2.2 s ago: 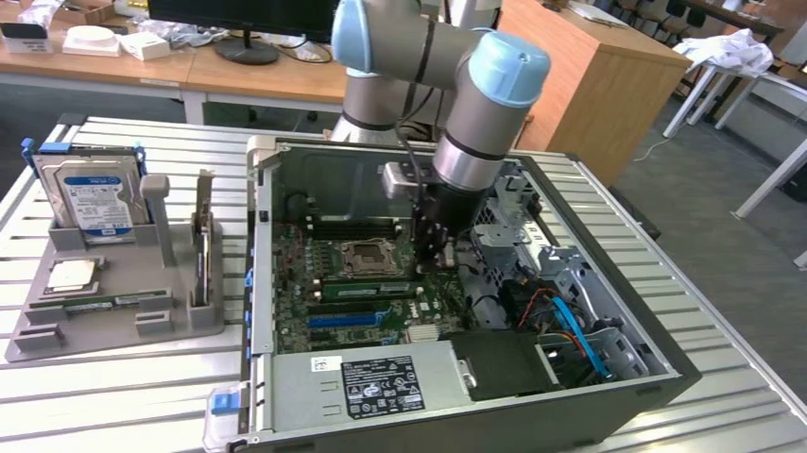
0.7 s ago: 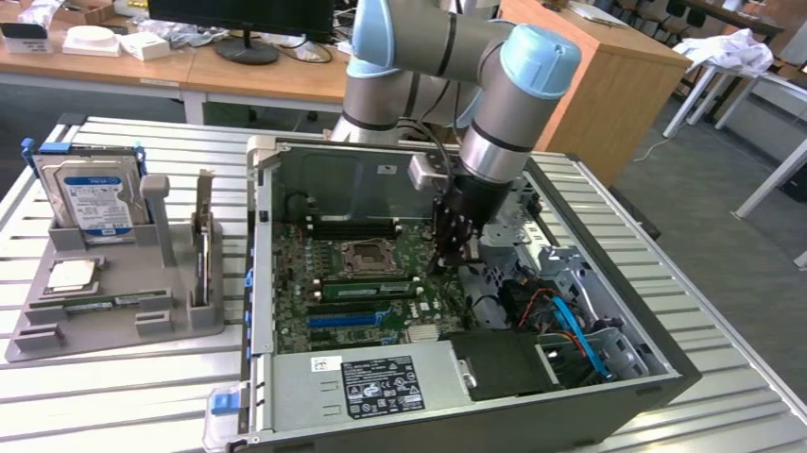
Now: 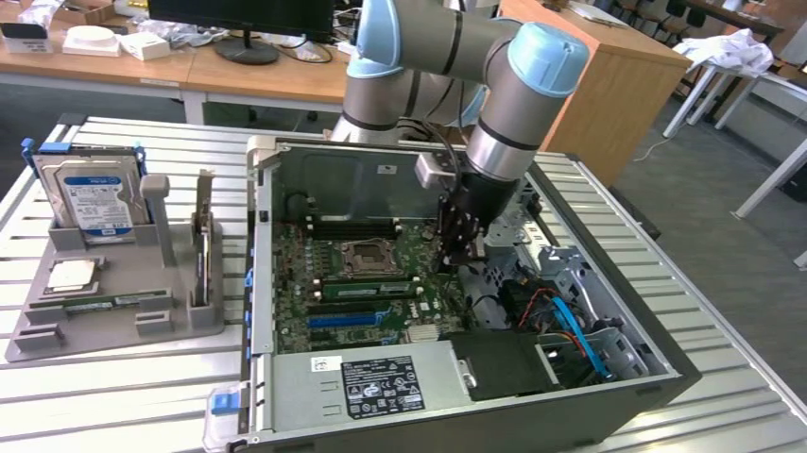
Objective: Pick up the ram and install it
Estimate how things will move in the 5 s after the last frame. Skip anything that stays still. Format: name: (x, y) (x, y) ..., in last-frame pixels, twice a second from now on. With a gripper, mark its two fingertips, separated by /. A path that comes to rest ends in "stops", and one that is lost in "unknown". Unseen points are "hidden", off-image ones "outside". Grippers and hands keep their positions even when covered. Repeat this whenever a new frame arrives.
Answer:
gripper: (441, 271)/(441, 271) (441, 270)/(441, 271) (439, 271)/(439, 271) (427, 273)/(427, 273) (421, 276)/(421, 277) (419, 280)/(419, 280) (418, 282)/(418, 282) (418, 283)/(418, 283) (418, 282)/(418, 282) (419, 277)/(419, 277) (406, 278)/(406, 278)

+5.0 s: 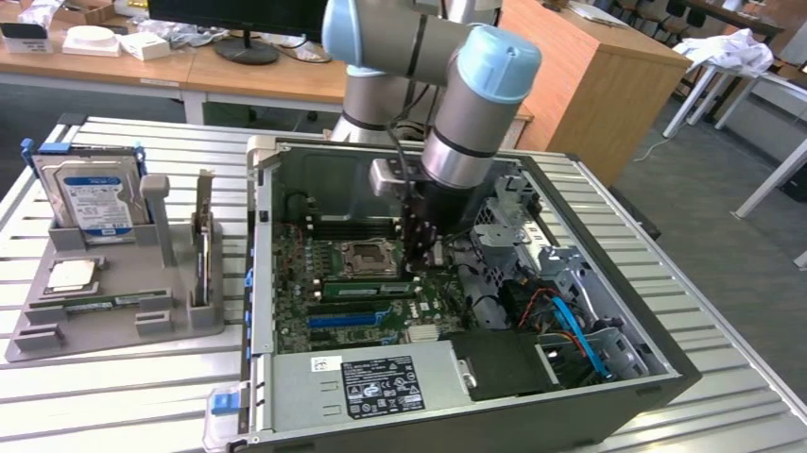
gripper: (406, 278)/(406, 278) (390, 278)/(390, 279) (374, 280)/(374, 280) (358, 281)/(358, 281) (341, 282)/(341, 282) (333, 283)/(333, 283) stops

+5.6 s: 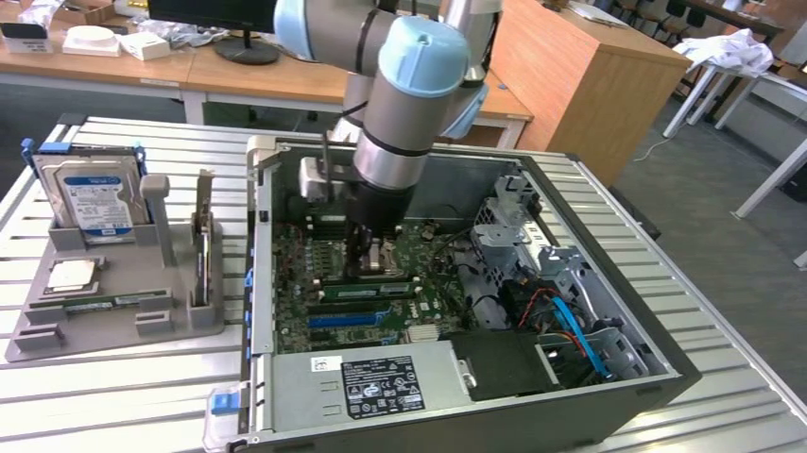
gripper: (348, 282)/(348, 282) (364, 281)/(364, 281) (379, 280)/(379, 281) (392, 280)/(392, 280) (404, 279)/(404, 280) (412, 278)/(412, 279) (417, 277)/(418, 277) (422, 273)/(422, 273) (429, 270)/(429, 270) (435, 267)/(435, 267) (440, 263)/(440, 264)

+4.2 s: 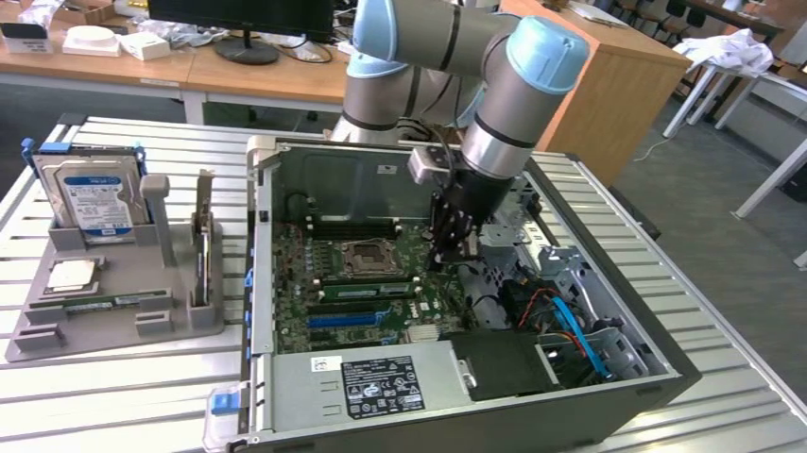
gripper: (431, 269)/(431, 269) (437, 266)/(437, 266) (442, 262)/(442, 262) (446, 256)/(446, 256) (446, 254)/(446, 254) (446, 254)/(446, 254) (447, 254)/(447, 254) (456, 255)/(456, 255) stops

